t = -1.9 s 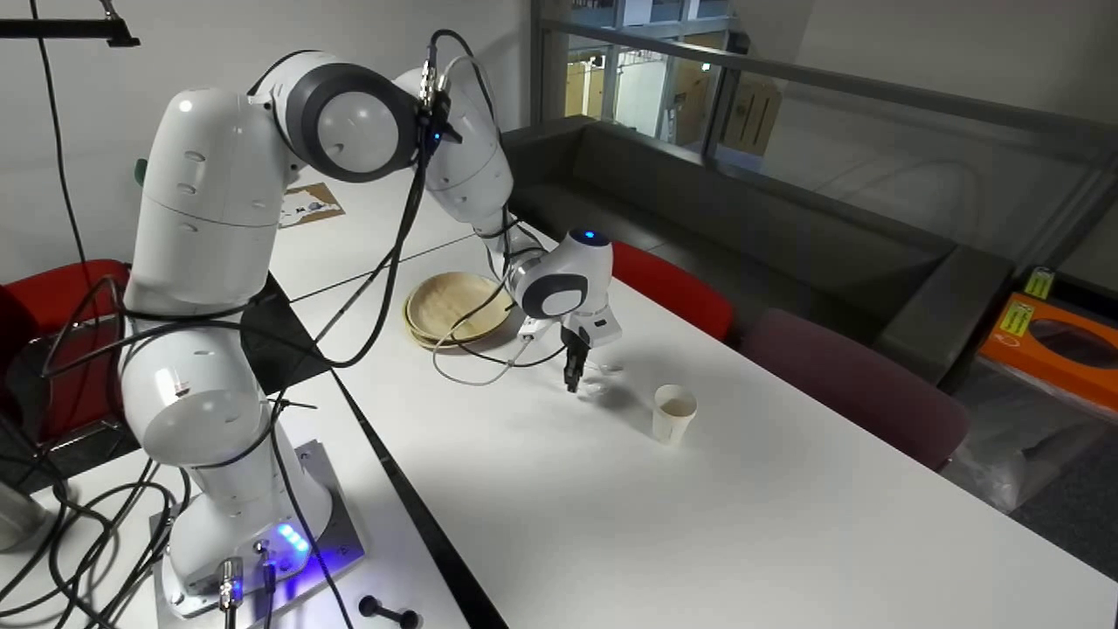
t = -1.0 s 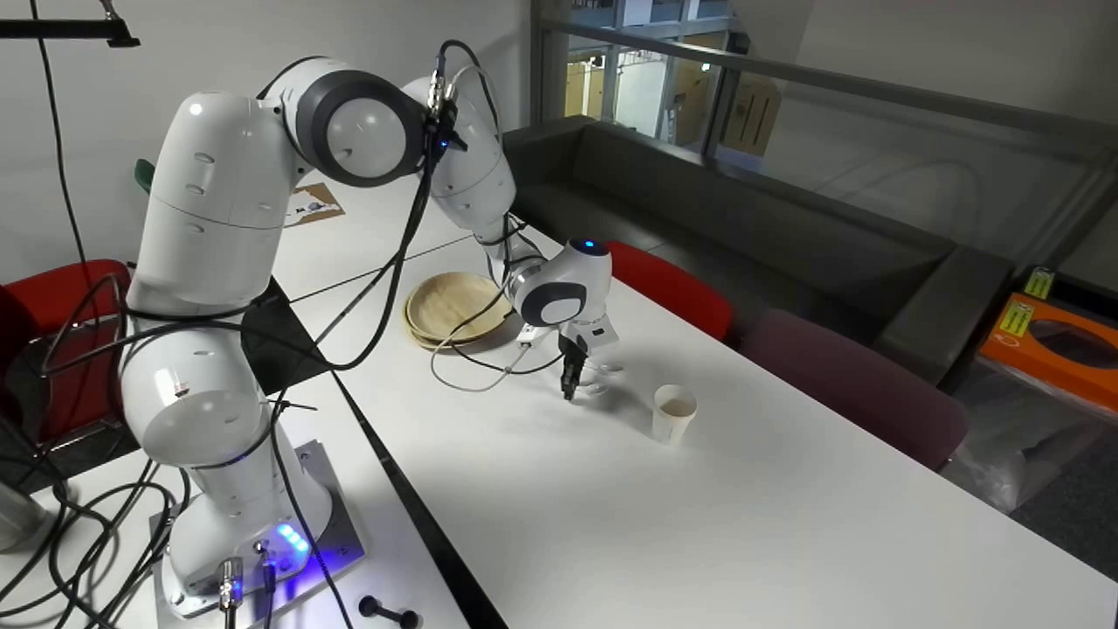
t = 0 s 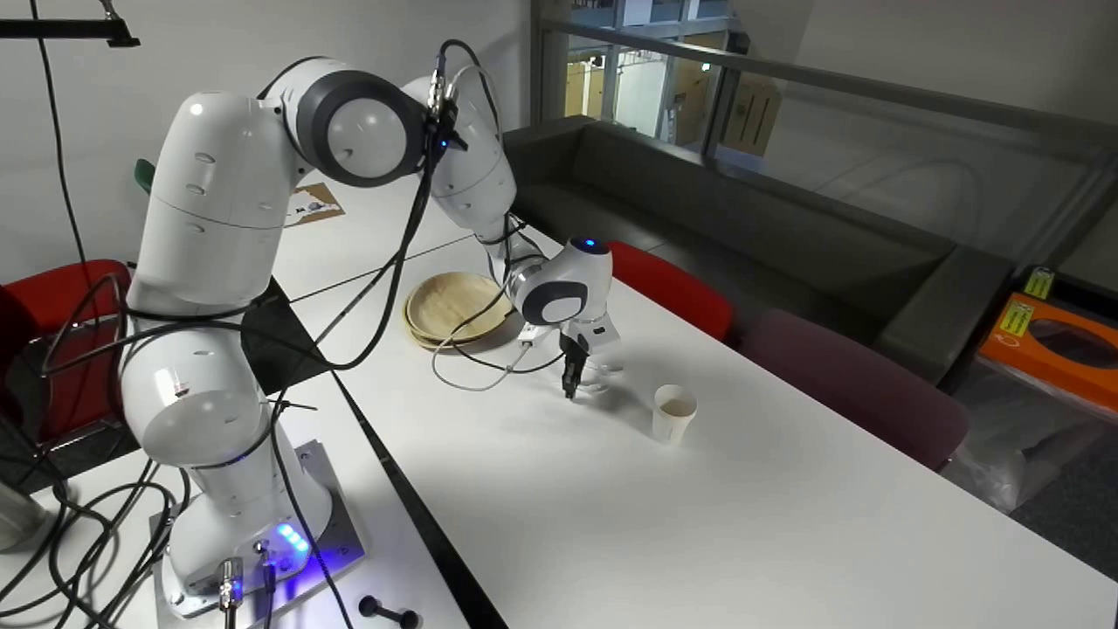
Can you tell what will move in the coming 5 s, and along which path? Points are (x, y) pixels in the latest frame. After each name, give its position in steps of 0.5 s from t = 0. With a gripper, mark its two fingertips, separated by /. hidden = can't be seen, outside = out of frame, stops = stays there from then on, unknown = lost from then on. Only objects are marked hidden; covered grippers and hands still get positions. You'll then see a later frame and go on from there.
white plastic spoon: (573, 384) (573, 384) (573, 384) (573, 384) (573, 384) (575, 383) (579, 375) (585, 360) stops
gripper: (571, 398)/(576, 384) (571, 399)/(576, 384) (573, 397)/(576, 385) (574, 393)/(576, 388) (575, 391)/(576, 388) (576, 390)/(577, 387) (580, 381)/(580, 379) (585, 361)/(586, 358) stops

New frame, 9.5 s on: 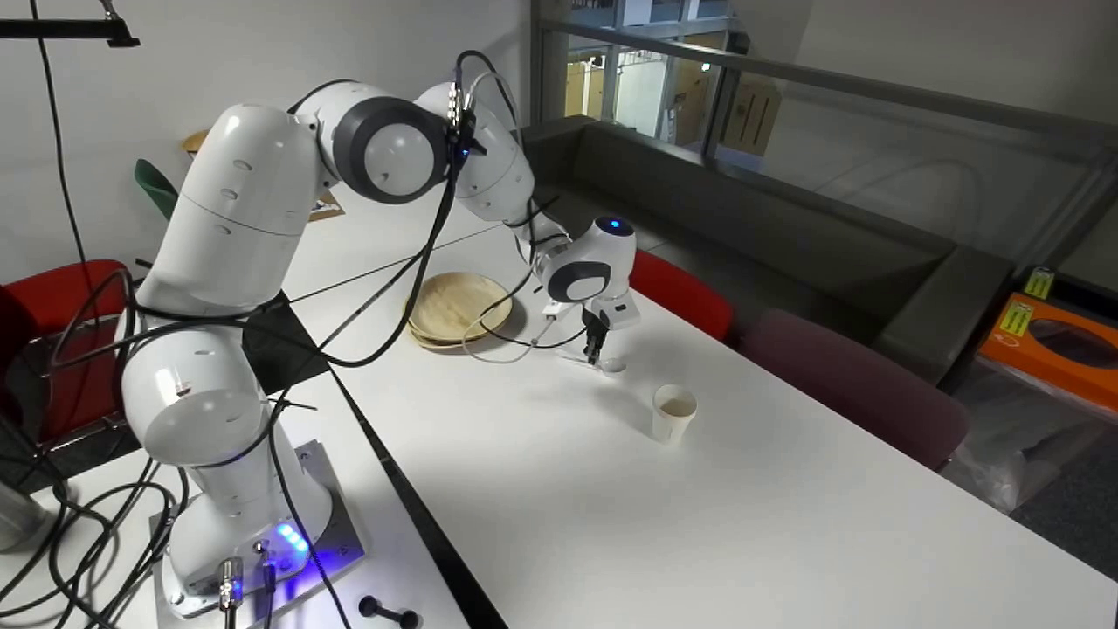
gripper: (593, 364)/(594, 361) (593, 366)/(594, 364) (593, 366)/(594, 364) (591, 373)/(597, 357) (591, 373)/(596, 358) (593, 368)/(593, 366) (590, 374)/(594, 364) (588, 378)/(596, 356) (590, 358)/(599, 329) (581, 330)/(583, 298) (564, 312)/(550, 283)

